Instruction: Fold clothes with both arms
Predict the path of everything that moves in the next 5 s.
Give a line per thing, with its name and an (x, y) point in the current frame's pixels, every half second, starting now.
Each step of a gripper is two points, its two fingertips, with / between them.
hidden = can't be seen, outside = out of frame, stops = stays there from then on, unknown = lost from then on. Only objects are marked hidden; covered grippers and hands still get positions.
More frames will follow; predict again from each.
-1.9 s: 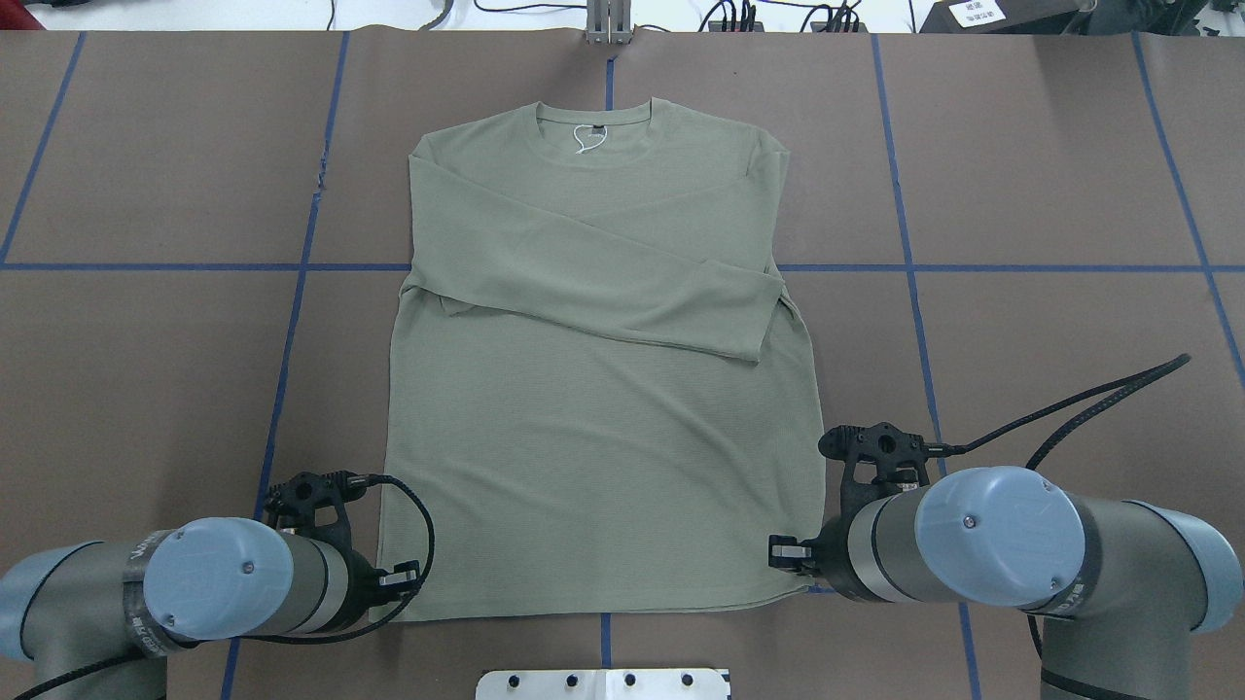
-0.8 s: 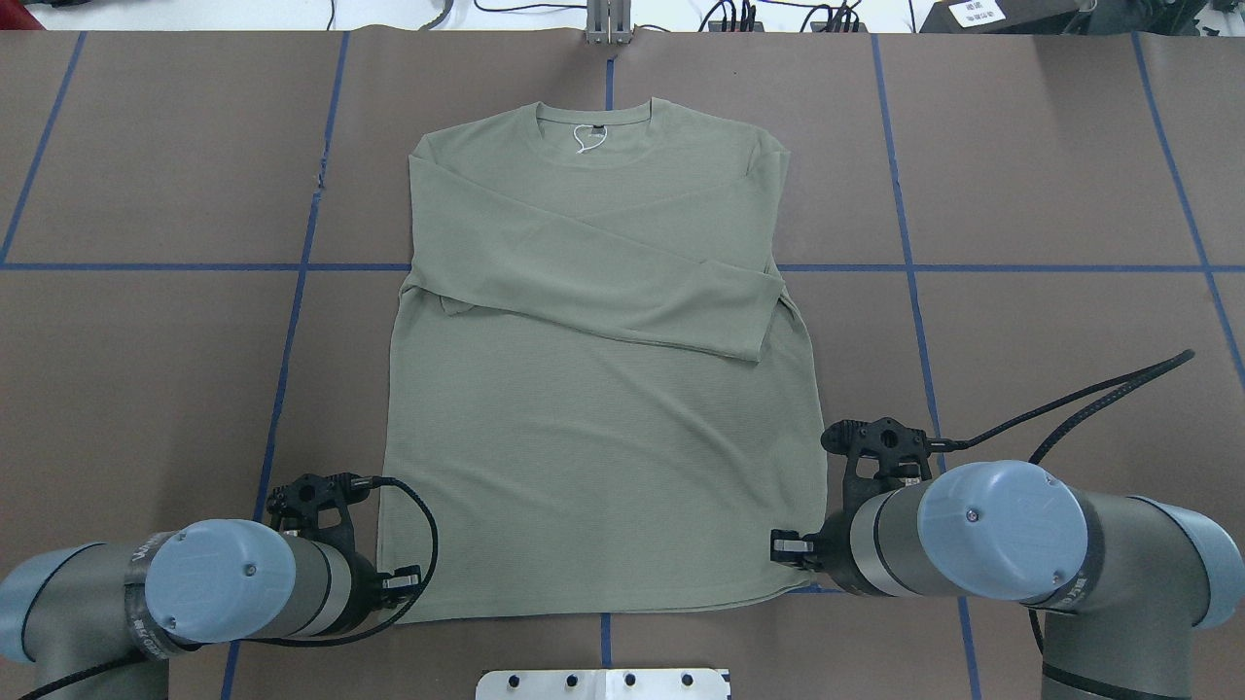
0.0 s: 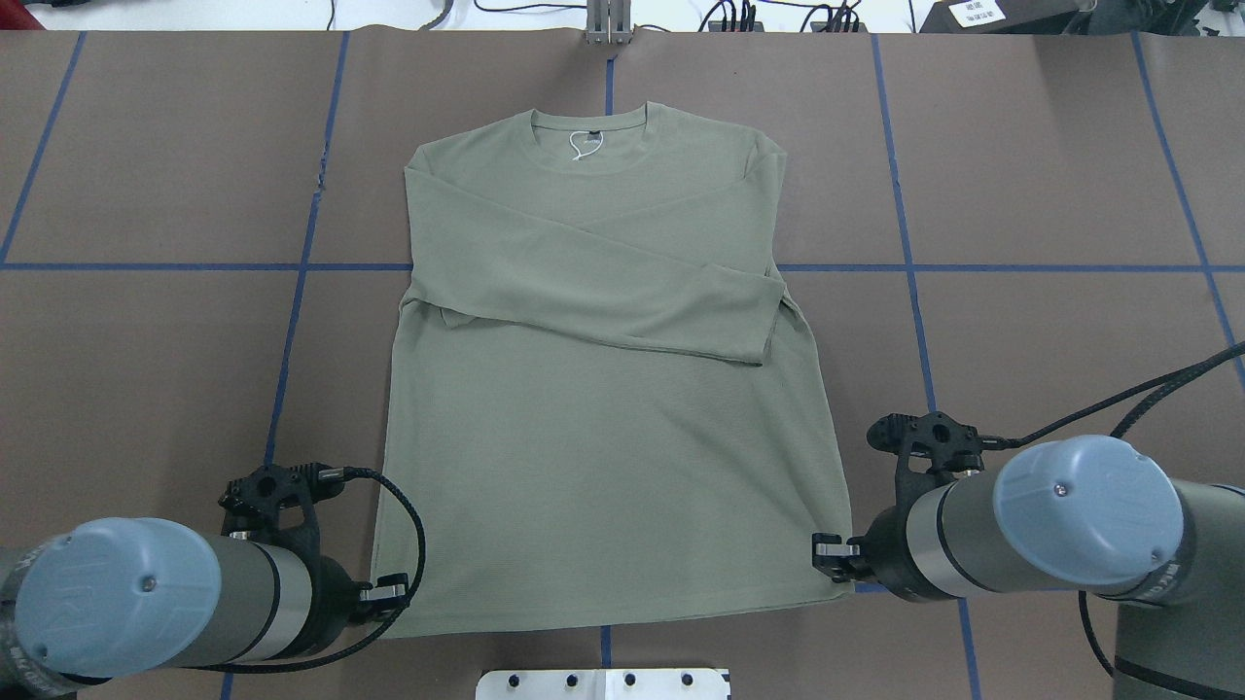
green long-sleeve shirt: (609, 381) (610, 397) (610, 413) (611, 429) (613, 376) (615, 354) (614, 343) (613, 336) (611, 330) stops
robot's left gripper: (381, 609)/(384, 608) (395, 698)/(398, 698) outside (383, 622)/(387, 622) (375, 490)/(377, 489) (363, 418)/(366, 416) (358, 339)/(361, 338) (377, 287)/(379, 285) (390, 269)/(392, 268) (400, 260)/(402, 259) (384, 235)/(386, 234)
robot's right gripper: (837, 571)/(840, 572) (868, 655)/(872, 656) (878, 686)/(882, 686) (849, 561)/(853, 561) (826, 417)/(830, 418) (824, 301)/(827, 303) (818, 247)/(821, 248) (800, 212)/(803, 213) (791, 192)/(793, 194) stops

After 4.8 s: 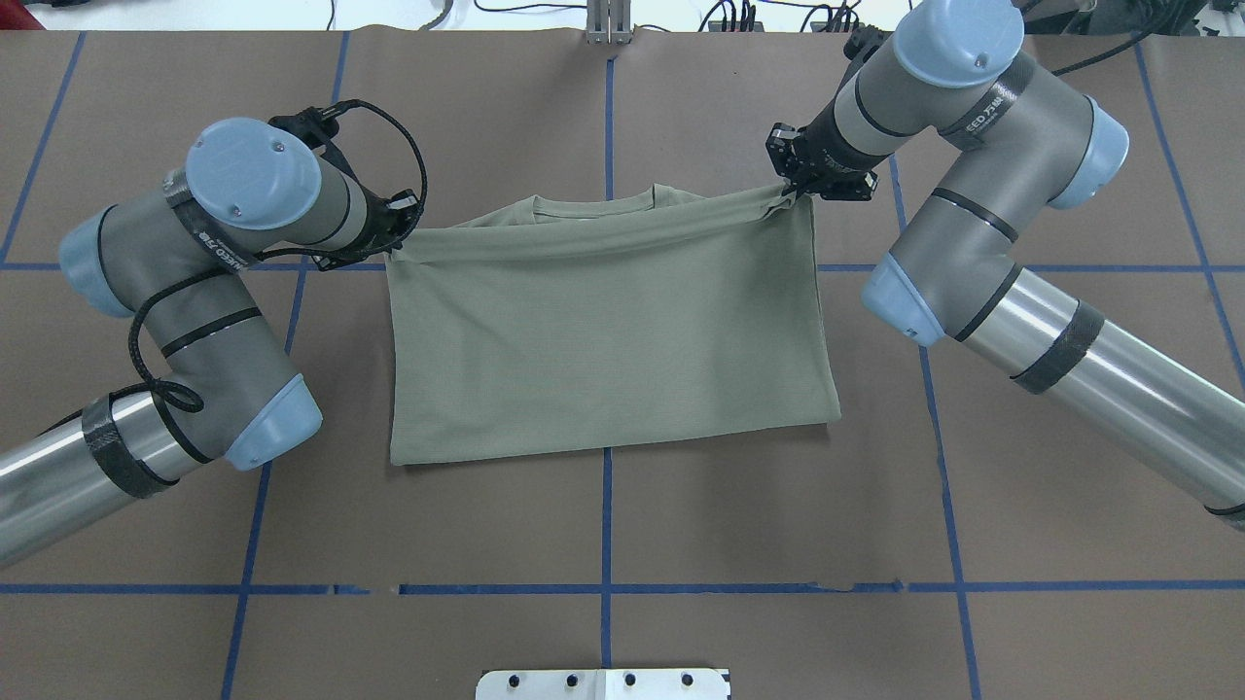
robot's left gripper: (392, 245)/(394, 243) (380, 229)/(382, 228) (389, 227)/(391, 226) (393, 228)/(395, 227) (377, 236)/(419, 212) (368, 235)/(434, 201) (372, 231)/(439, 197) stops
robot's right gripper: (788, 192)/(791, 193) (788, 192)/(791, 193) (786, 194)/(789, 196) (778, 205)/(781, 206) (763, 195)/(799, 213) (754, 199)/(819, 229) (792, 309)/(860, 334) (793, 380)/(862, 399) (788, 400)/(853, 415) (803, 398)/(839, 407) (826, 403)/(828, 404)

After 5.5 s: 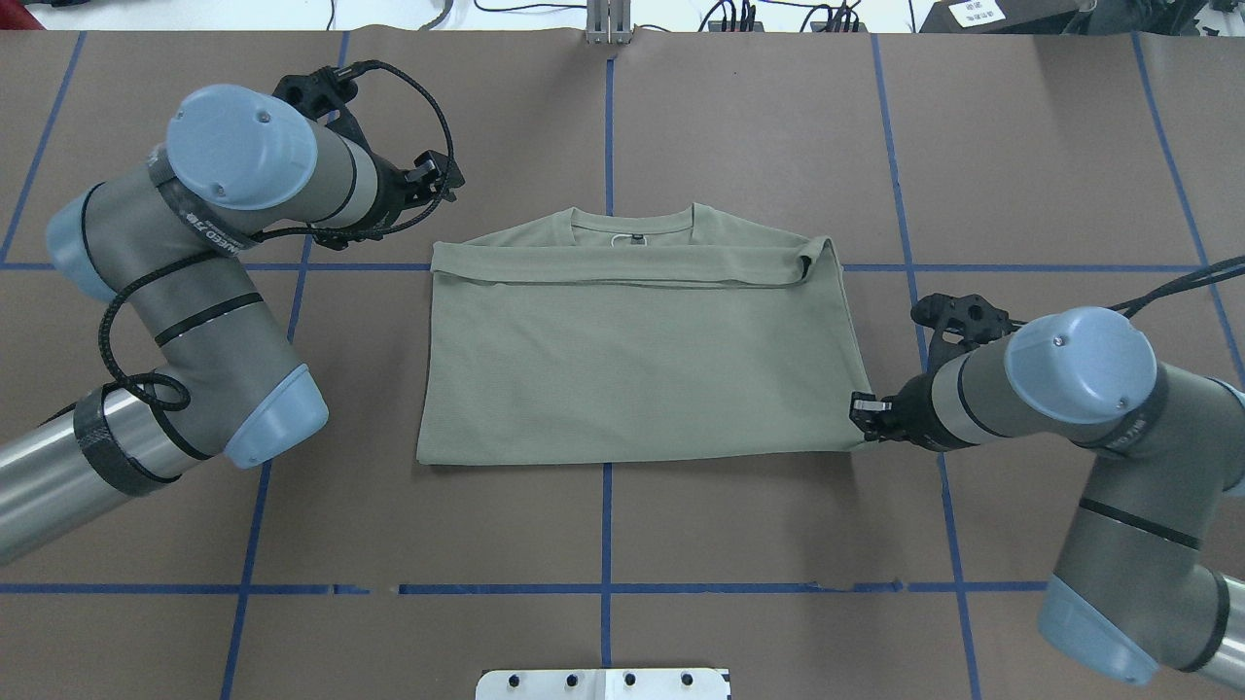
green long-sleeve shirt: (640, 344) (701, 407) (758, 467) (770, 497) stops
robot's left gripper: (380, 230)/(447, 196) (378, 231)/(445, 196) (376, 230)/(444, 196) (378, 230)/(445, 196) (405, 255)/(474, 220) (485, 407)/(553, 368) (507, 486)/(572, 444) (491, 488)/(554, 449) (494, 495)/(554, 457) (508, 491)/(550, 466) (523, 482)/(535, 475)
robot's right gripper: (868, 433)/(871, 433) (923, 536)/(926, 537) (944, 679)/(947, 680) outside (885, 651)/(965, 659) (862, 499)/(942, 521) (866, 453)/(945, 479) stops

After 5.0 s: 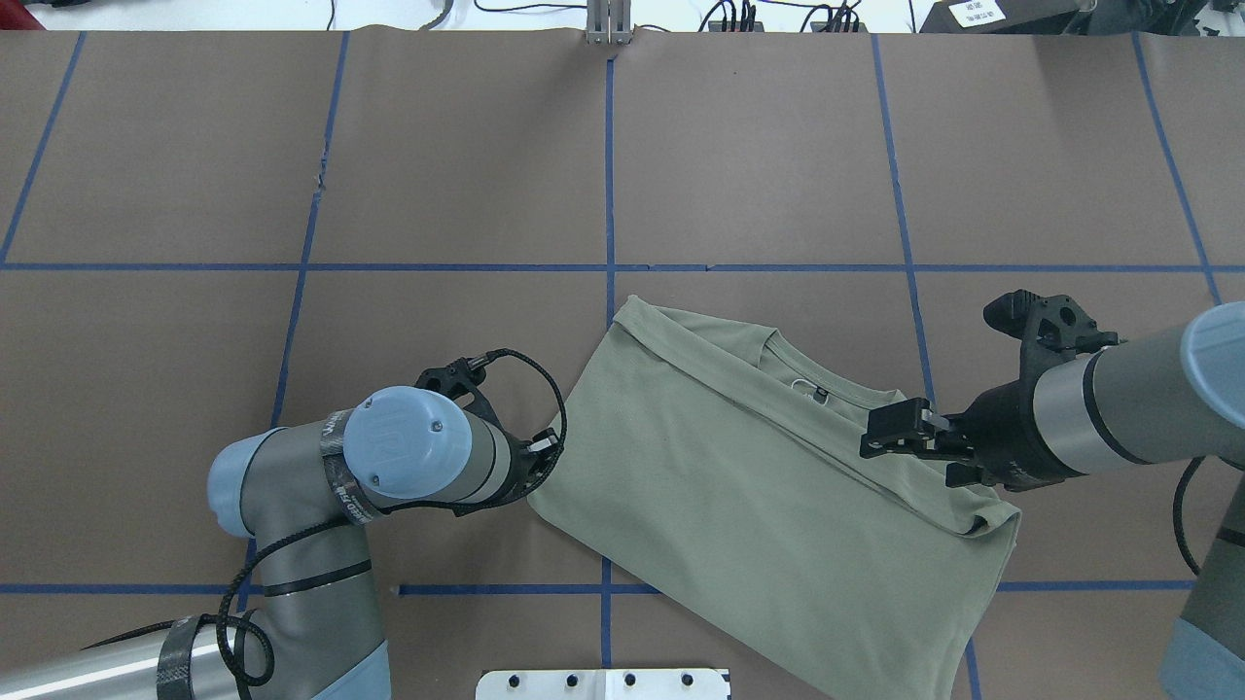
green long-sleeve shirt: (770, 498) (756, 490) (739, 480) (692, 446) (666, 409) (646, 378) (635, 352) (628, 336) stops
robot's left gripper: (522, 483)/(536, 474) (522, 463)/(525, 461) (496, 392)/(498, 390) (468, 318)/(470, 317) (471, 254)/(473, 253) (479, 192)/(481, 191) (514, 148)/(516, 147) (525, 136)/(528, 134) (490, 135)/(544, 116) (432, 161)/(497, 146) (384, 206)/(455, 191)
robot's right gripper: (865, 448)/(943, 474) (866, 441)/(944, 468) (861, 435)/(939, 462) (850, 429)/(928, 457) (847, 428)/(924, 455) (843, 427)/(920, 454) (842, 426)/(920, 453) (843, 424)/(920, 451) (843, 424)/(920, 450) (826, 415)/(902, 437) (776, 404)/(855, 414)

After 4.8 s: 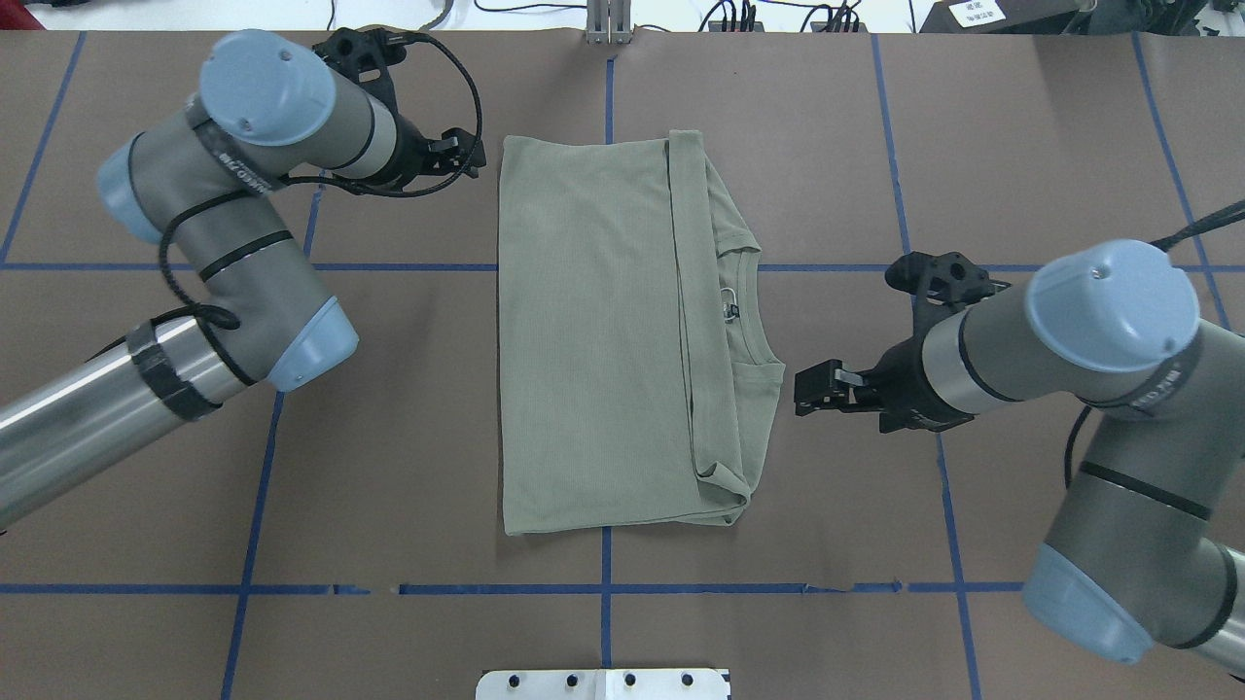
robot's left gripper: (403, 185)/(472, 170) (368, 235)/(445, 220) (360, 248)/(439, 233) (365, 259)/(444, 246) (373, 271)/(451, 258) (374, 271)/(452, 258) (375, 274)/(453, 261) (380, 279)/(458, 266) (390, 286)/(468, 273) stops
robot's right gripper: (802, 408)/(878, 423) (723, 410)/(803, 409) (680, 437)/(755, 422) (664, 450)/(737, 431) (684, 463)/(755, 438) (688, 480)/(758, 452) (693, 486)/(763, 458) (712, 476)/(781, 449) (765, 464)/(836, 436) (753, 445)/(826, 416) (674, 416)/(742, 389)

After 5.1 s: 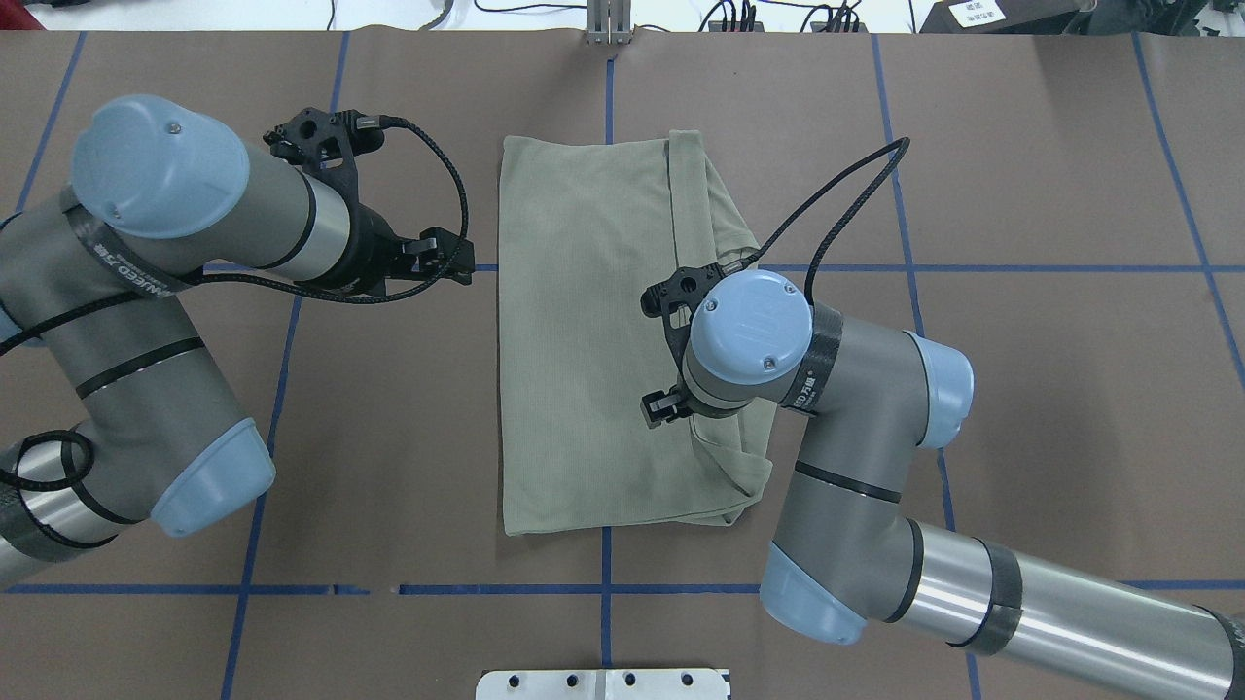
robot's right gripper: (670, 415)/(735, 389) (669, 428)/(720, 406) (689, 442)/(718, 430) (693, 439)/(717, 429) (691, 435)/(713, 425) (692, 441)/(712, 433) (707, 436)/(707, 435) (744, 438)/(745, 438) (790, 447)/(791, 447) (788, 434)/(808, 427) (730, 385)/(796, 363)

